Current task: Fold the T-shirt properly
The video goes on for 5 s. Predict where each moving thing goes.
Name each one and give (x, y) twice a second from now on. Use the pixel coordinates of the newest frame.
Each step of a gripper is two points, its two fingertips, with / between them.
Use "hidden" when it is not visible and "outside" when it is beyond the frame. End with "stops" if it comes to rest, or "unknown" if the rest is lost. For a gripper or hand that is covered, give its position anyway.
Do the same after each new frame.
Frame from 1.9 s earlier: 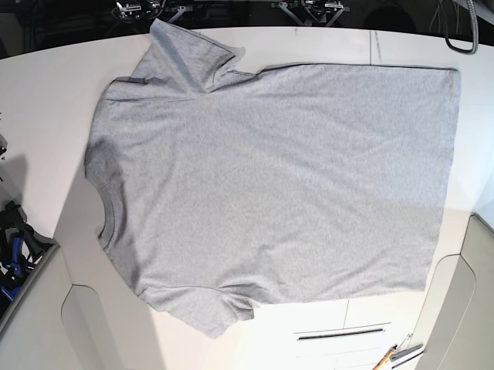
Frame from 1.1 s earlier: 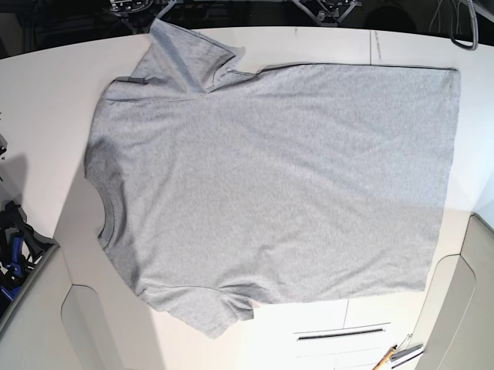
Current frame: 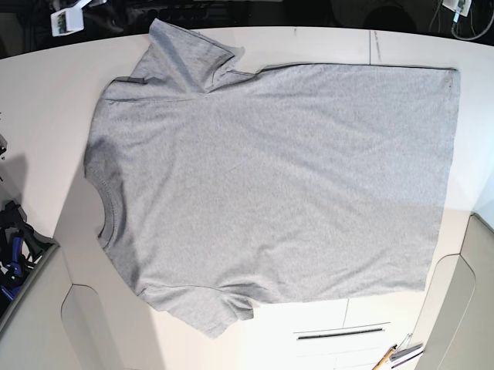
grey T-shirt: (261, 179) (261, 179) (261, 179) (261, 179) (262, 179) (262, 179) (262, 179) (262, 178) (264, 163) (267, 150) (268, 153)
robot's left gripper: outside (443, 50)/(443, 50) (449, 61)/(438, 55) (447, 67)/(436, 62) (455, 89)/(438, 82) (469, 74)/(457, 80) (454, 72)/(444, 77) (435, 82)/(432, 83) (455, 70)/(455, 71) (481, 60)/(480, 60) (460, 117)/(459, 117)
robot's right gripper: (111, 30)/(111, 30) (51, 95)/(50, 95) (59, 106)/(51, 95) (115, 118)/(105, 108) (120, 108)/(119, 107) (120, 108)/(119, 107) (120, 108)/(119, 107) (121, 108)/(119, 107) (105, 92)/(104, 91) (104, 55)/(103, 55) (122, 126)/(120, 126)

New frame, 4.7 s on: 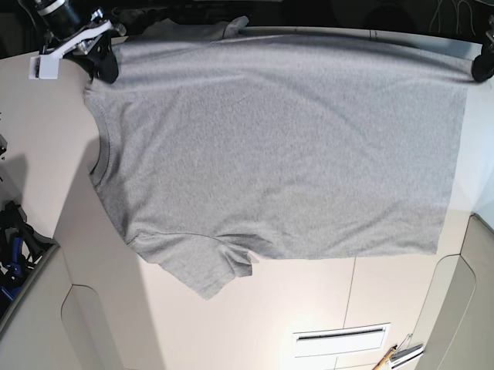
grey T-shirt: (269, 147) (267, 157) (266, 168) (266, 170) (266, 170) (266, 170) (268, 174) (268, 176) (268, 176) (268, 176) (273, 167)
robot's left gripper: (476, 83)/(475, 83) (463, 124)/(462, 124) (468, 126)/(467, 126) (488, 128)/(476, 129) outside outside outside outside outside/(486, 147) (425, 125)/(424, 125) (429, 103)/(428, 103)
robot's right gripper: (103, 84)/(101, 84) (124, 140)/(123, 140) (121, 153)/(120, 153) (127, 156)/(107, 153) (127, 83)/(109, 80) (203, 63)/(192, 62) (213, 121)/(213, 121) (242, 185)/(220, 194) (199, 215)/(199, 215) (124, 154)/(124, 154) (133, 119)/(132, 119)

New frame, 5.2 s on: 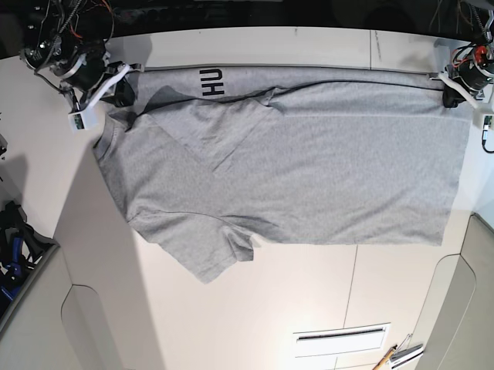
grey T-shirt: (277, 158) (281, 143) (278, 141) (267, 136) (261, 133) (261, 133) (261, 133) (261, 133) (262, 133) (263, 130) (265, 125)
robot's left gripper: (437, 90)/(436, 90) (428, 69)/(428, 68) (427, 70)/(426, 70) (417, 65)/(416, 65) (408, 60)/(408, 59) (456, 101)/(440, 95) (456, 103)/(441, 98) (459, 113)/(443, 108) (473, 194)/(458, 199) (439, 213)/(425, 222) (433, 224)/(432, 224)
robot's right gripper: (116, 98)/(116, 98) (99, 89)/(99, 89) (124, 95)/(124, 95) (95, 79)/(95, 79) (94, 86)/(94, 86) (80, 171)/(53, 174) (83, 210)/(66, 206) (122, 195)/(121, 195) stops

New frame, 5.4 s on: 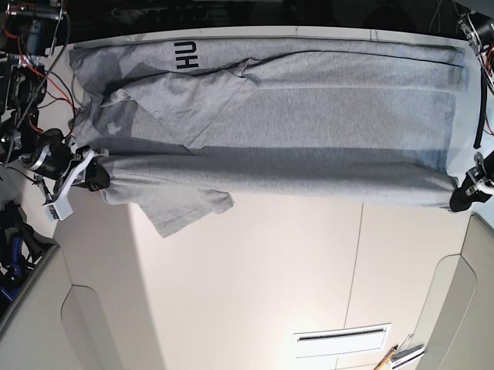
grey T-shirt: (266, 121) (261, 96) (260, 95) (260, 94) (260, 94) (266, 92) stops
robot's left gripper: (453, 210)/(452, 211) (463, 143)/(462, 143) (465, 136)/(456, 138) (469, 151)/(459, 151) (469, 151)/(459, 151) (469, 151)/(459, 150) (469, 151)/(459, 150) (489, 122)/(476, 124) (466, 96)/(458, 103) (450, 94)/(443, 100) (448, 111)/(447, 112)
robot's right gripper: (100, 188)/(99, 188) (94, 135)/(93, 136) (100, 129)/(83, 136) (128, 188)/(112, 192) (172, 182)/(171, 182) (199, 134)/(198, 135) (218, 82)/(201, 92) (179, 116)/(156, 127) (96, 126)/(73, 130) (98, 119)/(76, 122) (98, 119)/(76, 122)

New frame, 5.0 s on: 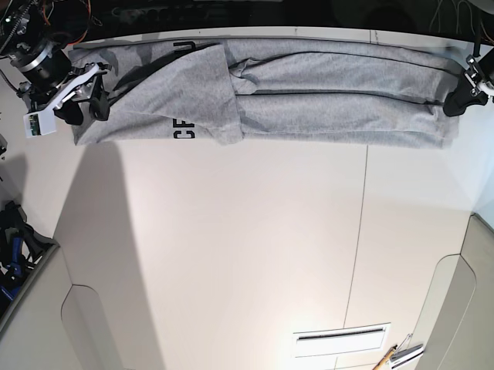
grey T-shirt: (267, 92) (240, 92) (218, 91) (215, 90) (213, 89) (211, 89) (212, 89) (214, 89) (231, 92) (258, 95) (290, 90)
robot's left gripper: (448, 111)/(447, 112) (382, 118)/(380, 117) (275, 107)/(274, 105) (254, 96)/(248, 87) (254, 101)/(242, 83) (256, 102)/(245, 84) (257, 102)/(245, 85) (284, 119)/(270, 103) (373, 101)/(372, 101) (370, 88)/(369, 88) (368, 87)/(368, 87)
robot's right gripper: (98, 119)/(76, 122) (72, 111)/(50, 111) (71, 112)/(49, 111) (73, 113)/(51, 113) (66, 113)/(44, 112) (85, 108)/(67, 106) (98, 110)/(87, 104) (99, 103)/(98, 103) (96, 137)/(95, 137) (255, 120)/(254, 121) (326, 110)/(324, 112)

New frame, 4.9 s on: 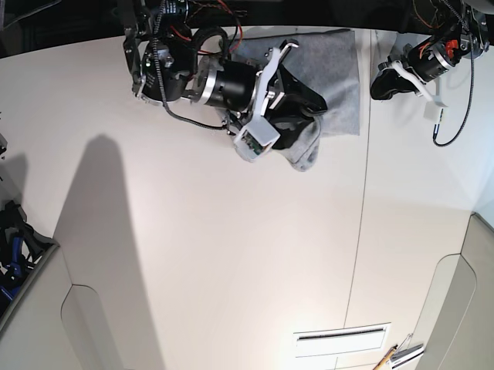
robot's right gripper: (318, 115)/(316, 117) (370, 81)/(357, 100) (353, 85)/(338, 110) (297, 91)/(270, 117) (257, 89)/(228, 108) (252, 106)/(252, 106) (311, 112)/(298, 124) (340, 80)/(321, 105) (336, 79)/(336, 79) (343, 77)/(329, 98) (328, 68)/(328, 68)

